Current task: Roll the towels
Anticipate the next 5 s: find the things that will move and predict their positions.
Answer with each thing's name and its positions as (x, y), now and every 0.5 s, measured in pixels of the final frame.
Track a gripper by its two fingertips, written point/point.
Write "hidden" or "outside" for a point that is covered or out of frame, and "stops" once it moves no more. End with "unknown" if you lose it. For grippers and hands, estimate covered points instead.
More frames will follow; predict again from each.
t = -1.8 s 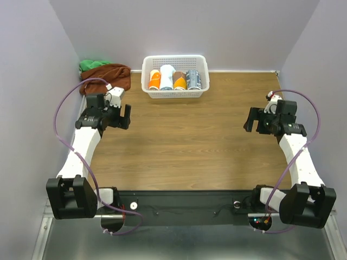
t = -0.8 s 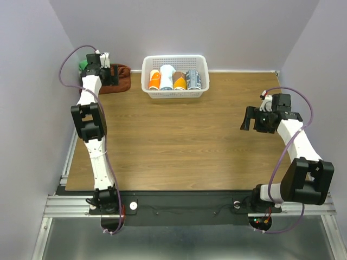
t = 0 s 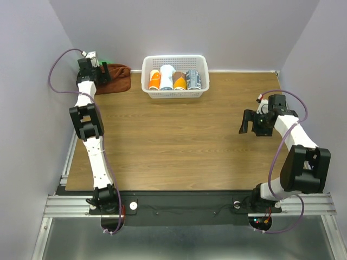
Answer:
brown towel: (107, 79) (107, 79) (97, 49) (130, 100) (170, 117) (183, 137) (178, 151) (177, 150) (180, 146) (183, 141) (183, 140)
robot's left gripper: (96, 80)/(109, 77) (105, 73)/(105, 73) (87, 23)/(87, 23) (110, 53)/(110, 53) (175, 104)/(175, 104) (181, 107)/(181, 107) (166, 125)/(166, 125) (146, 116)/(153, 122) (149, 154)/(152, 164) (159, 153)/(159, 154) (155, 136)/(155, 136)
robot's right gripper: (240, 132)/(255, 134) (241, 131)/(257, 134) (240, 128)/(255, 130) (239, 120)/(255, 121) (238, 120)/(253, 122) (238, 121)/(253, 122) (231, 132)/(241, 131) (216, 156)/(224, 149) (219, 157)/(219, 157) (218, 131)/(218, 131) (221, 132)/(221, 132)

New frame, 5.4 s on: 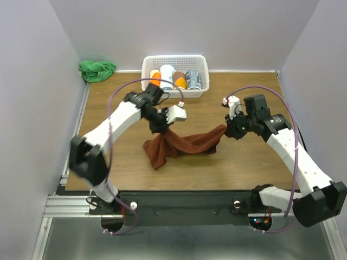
brown towel: (182, 145) (189, 141) (189, 142) (189, 142) (189, 142) (189, 142) (189, 141) (191, 136) (198, 109) (192, 128) (187, 147)
robot's left gripper: (164, 133)/(164, 133) (170, 113)/(172, 121) (186, 136)/(190, 143) (190, 141)/(193, 147) (190, 146)/(190, 146) (188, 143)/(188, 143) (188, 142)/(188, 142) (171, 112)/(171, 112) (131, 83)/(131, 83) (118, 115)/(118, 115) (130, 121)/(130, 121)
robot's right gripper: (226, 133)/(226, 133) (229, 140)/(229, 140) (228, 141)/(228, 141) (229, 144)/(229, 144) (229, 144)/(230, 143) (230, 149)/(235, 146) (234, 148)/(234, 148) (243, 131)/(243, 131) (268, 103)/(268, 103) (277, 124)/(277, 124) (254, 128)/(255, 127)

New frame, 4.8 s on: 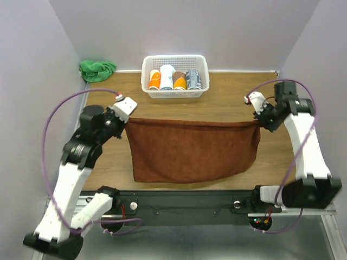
brown towel: (191, 150) (182, 141) (182, 141) (183, 140) (182, 134) (182, 132) (182, 132) (181, 134) (182, 138) (184, 140) (184, 141)
robot's left gripper: (126, 119)/(126, 119) (118, 113)/(128, 117) (126, 124)/(130, 126) (131, 134)/(132, 134) (128, 122)/(132, 124) (128, 136)/(129, 137) (128, 148)/(129, 148) (116, 153)/(117, 154) (120, 160)/(121, 161) (124, 143)/(126, 145) (129, 136)/(131, 138)
robot's right gripper: (268, 127)/(268, 127) (242, 116)/(250, 110) (236, 142)/(240, 139) (233, 156)/(236, 154) (233, 148)/(237, 146) (238, 158)/(240, 156) (239, 158)/(242, 156) (241, 159)/(243, 157) (243, 162)/(245, 160) (243, 150)/(246, 146) (233, 143)/(236, 141)

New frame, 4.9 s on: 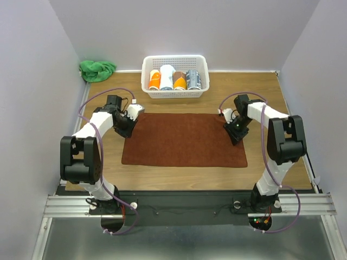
robot's left gripper: (129, 135)/(131, 136) (126, 146)/(128, 148) (127, 107)/(134, 113) (126, 106)/(133, 109) (125, 112)/(132, 114) (128, 111)/(132, 112) (129, 112)/(133, 113) (132, 113)/(133, 113) (133, 108)/(133, 108) (130, 106)/(130, 106) (127, 117)/(127, 117)
robot's right gripper: (234, 144)/(236, 142) (234, 148)/(237, 145) (236, 111)/(246, 106) (235, 119)/(241, 117) (235, 119)/(235, 119) (235, 119)/(235, 119) (235, 118)/(235, 118) (235, 118)/(235, 118) (235, 113)/(235, 113) (237, 111)/(237, 111) (243, 122)/(243, 122)

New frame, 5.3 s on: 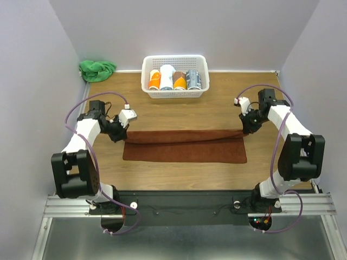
robot's left gripper: (127, 137)/(127, 137) (126, 144)/(126, 144) (127, 145)/(127, 145) (126, 141)/(126, 141) (124, 143)/(124, 143) (123, 150)/(123, 150) (122, 142)/(122, 142) (122, 151)/(122, 151) (119, 147)/(121, 155) (123, 139)/(125, 142) (124, 138)/(127, 141)
robot's right gripper: (244, 133)/(244, 133) (241, 141)/(242, 139) (239, 145)/(240, 144) (240, 144)/(240, 144) (244, 146)/(244, 146) (242, 157)/(242, 157) (243, 146)/(243, 146) (244, 156)/(244, 156) (241, 155)/(246, 147) (238, 152)/(239, 150) (245, 164)/(245, 162)

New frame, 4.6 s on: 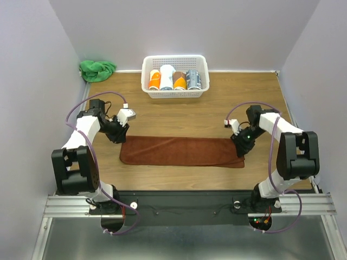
brown towel: (182, 152) (182, 152) (182, 153) (183, 153) (183, 153) (183, 153) (183, 152) (183, 152) (184, 151) (184, 151) (187, 144)
robot's left gripper: (124, 138)/(126, 141) (124, 138)/(127, 141) (125, 138)/(128, 141) (124, 141)/(126, 143) (124, 141)/(128, 143) (127, 140)/(127, 140) (125, 136)/(125, 136) (122, 134)/(125, 135) (124, 128)/(126, 130) (132, 140)/(132, 140) (130, 131)/(132, 132)
robot's right gripper: (238, 157)/(239, 155) (245, 165)/(246, 163) (238, 162)/(239, 160) (240, 161)/(242, 158) (236, 159)/(238, 157) (236, 160)/(239, 158) (237, 160)/(240, 158) (237, 160)/(240, 158) (233, 140)/(235, 138) (234, 144)/(236, 143) (232, 129)/(238, 125)

